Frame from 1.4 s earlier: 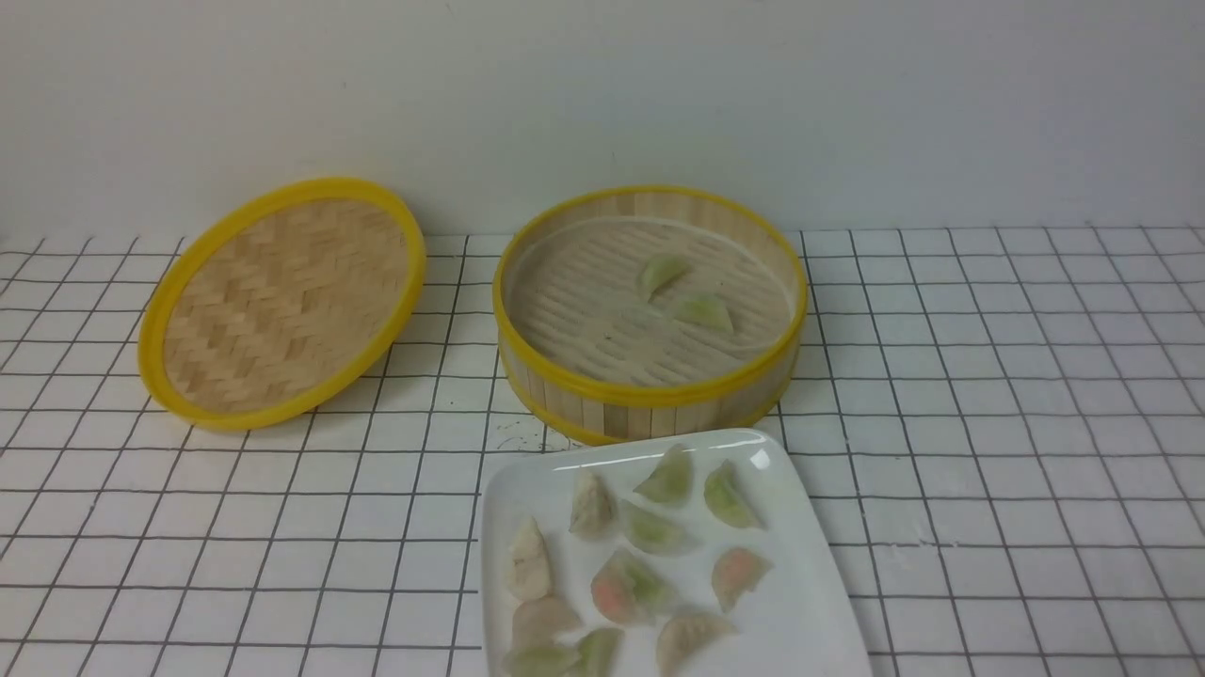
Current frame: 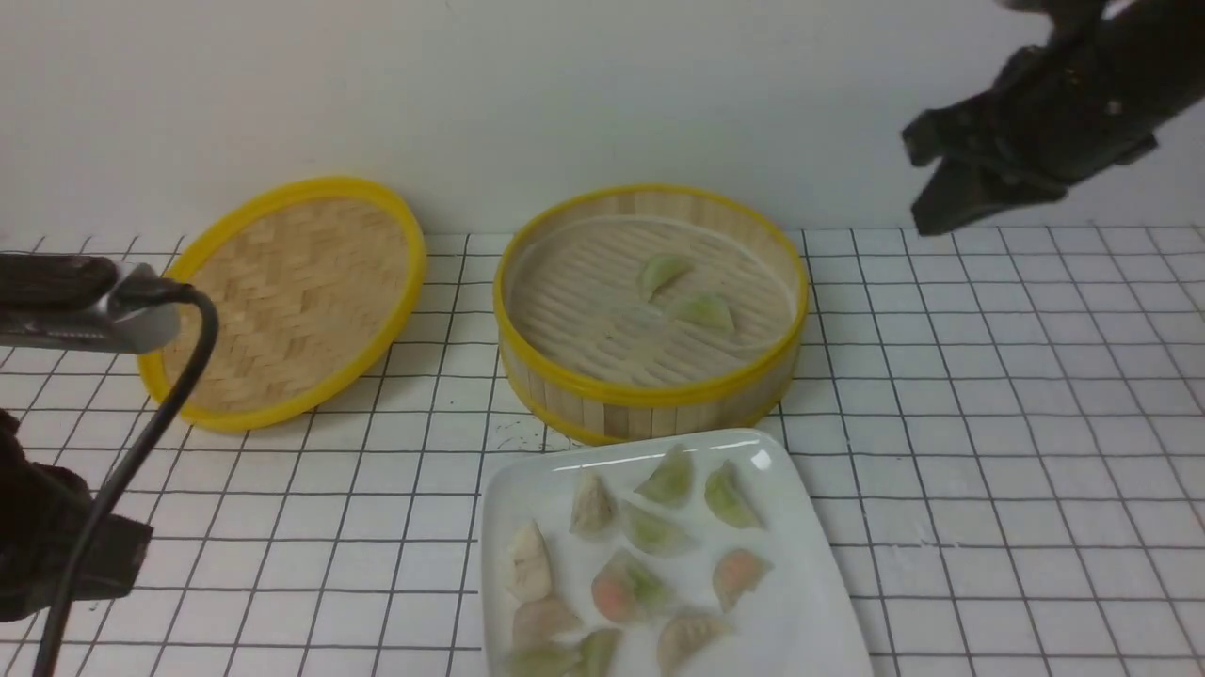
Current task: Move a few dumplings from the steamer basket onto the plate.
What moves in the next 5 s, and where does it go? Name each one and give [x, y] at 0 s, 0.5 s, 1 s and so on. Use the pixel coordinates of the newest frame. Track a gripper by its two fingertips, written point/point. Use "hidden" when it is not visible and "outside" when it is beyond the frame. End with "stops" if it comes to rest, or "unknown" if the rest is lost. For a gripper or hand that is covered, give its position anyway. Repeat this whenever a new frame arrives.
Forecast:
pale green dumpling: [704, 312] [704, 312] [714, 299] [723, 286] [759, 372] [768, 608] [768, 620] [775, 629] [808, 643] stops
robot's left gripper: [126, 572]/[126, 572] outside outside outside outside [271, 346]/[271, 346] [564, 217]/[571, 220] [607, 249]/[648, 266] [622, 268]/[657, 293] [650, 288]/[666, 307] [645, 269]/[645, 269]
robot's right gripper: [926, 217]/[927, 217] [716, 255]/[732, 250] [688, 325]/[733, 308] [710, 313]/[727, 307] [748, 380]/[768, 372] [792, 625]/[812, 614] [785, 631]/[806, 622] [783, 640]/[815, 628] [773, 644]/[823, 625] [778, 652]/[828, 632] [781, 657]/[831, 637]

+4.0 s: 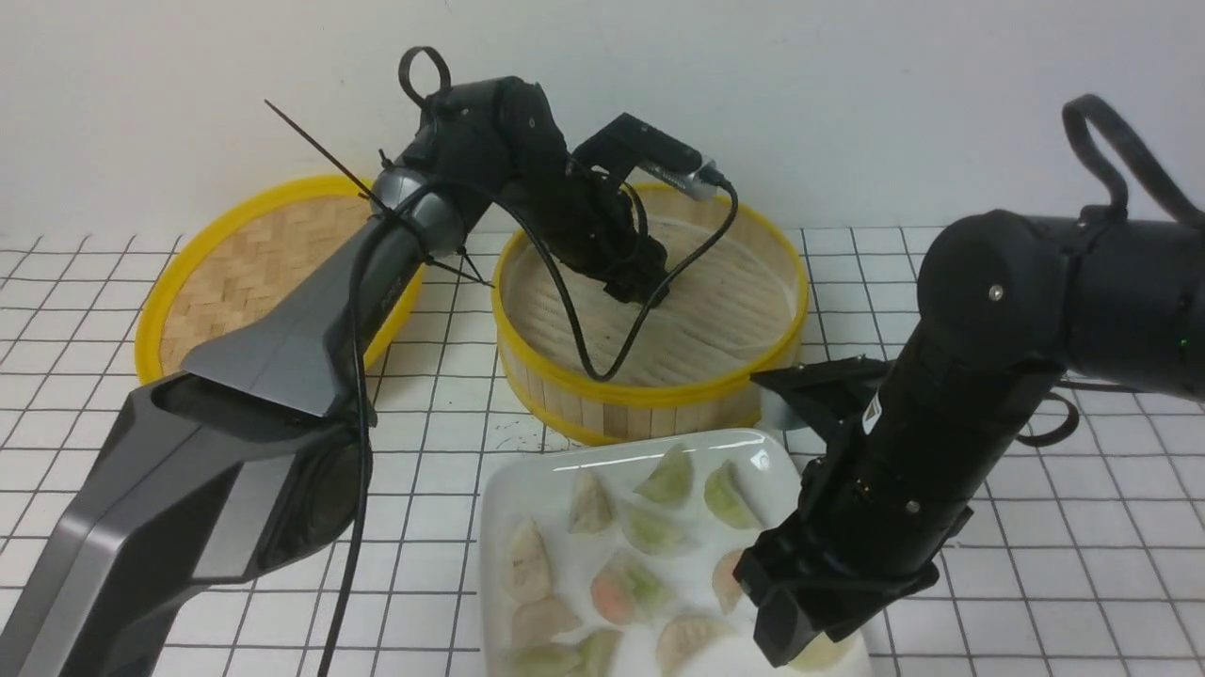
green dumpling: hidden hidden [676, 282] [676, 282] [676, 282] [676, 282] [676, 282] hidden [716, 412] [708, 550] [701, 567]
robot's left gripper: [622, 268]/[657, 293] [650, 288]/[666, 307] [645, 269]/[645, 269] [636, 256]/[651, 270] [521, 131]/[521, 131] [329, 255]/[329, 255] [99, 334]/[99, 334] [43, 321]/[43, 321] [28, 321]/[28, 321] [69, 334]/[69, 334] [81, 338]/[81, 338]
robot's right gripper: [773, 644]/[823, 625] [778, 652]/[828, 632] [781, 657]/[831, 637] [783, 658]/[832, 637] [786, 257]/[823, 242] [682, 248]/[726, 236] [656, 283]/[703, 264] [670, 252]/[709, 237] [673, 305]/[723, 293] [674, 533]/[721, 513] [716, 475]/[767, 450]

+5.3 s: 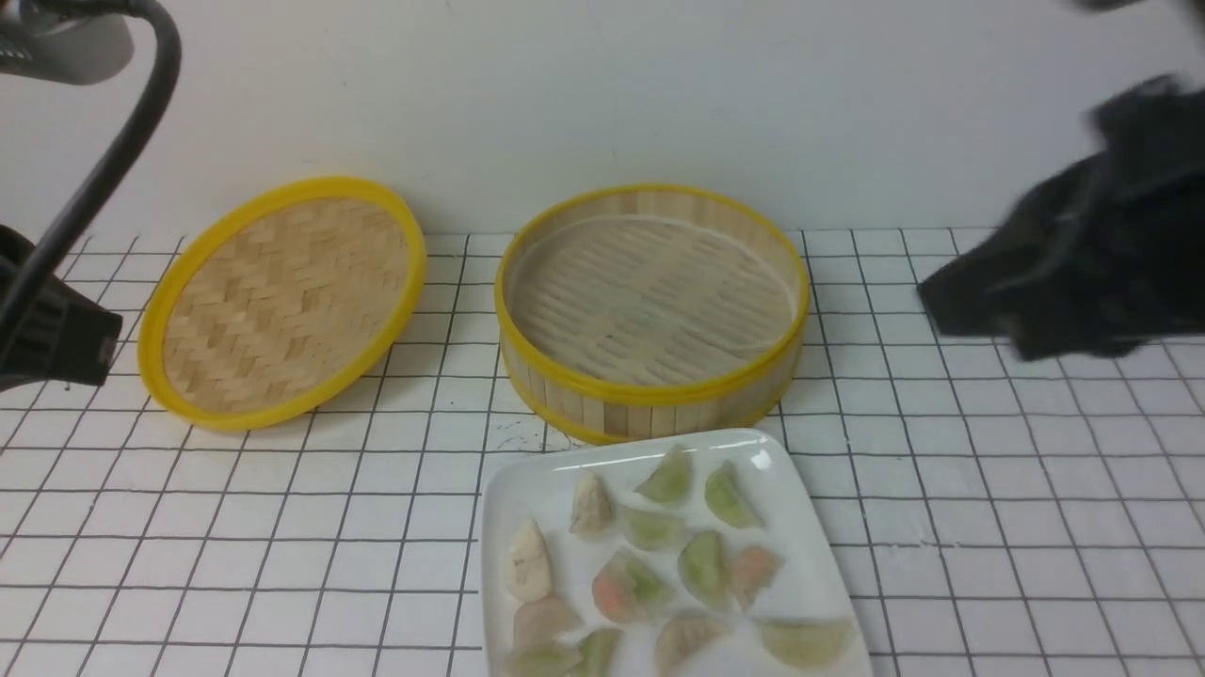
robot's left gripper: [90, 342]/[90, 342] [134, 361]/[134, 361] [135, 425]/[135, 425] outside outside [28, 641]/[28, 641] outside stops
robot's right gripper: [943, 304]/[947, 302] outside outside outside outside outside outside outside outside outside outside

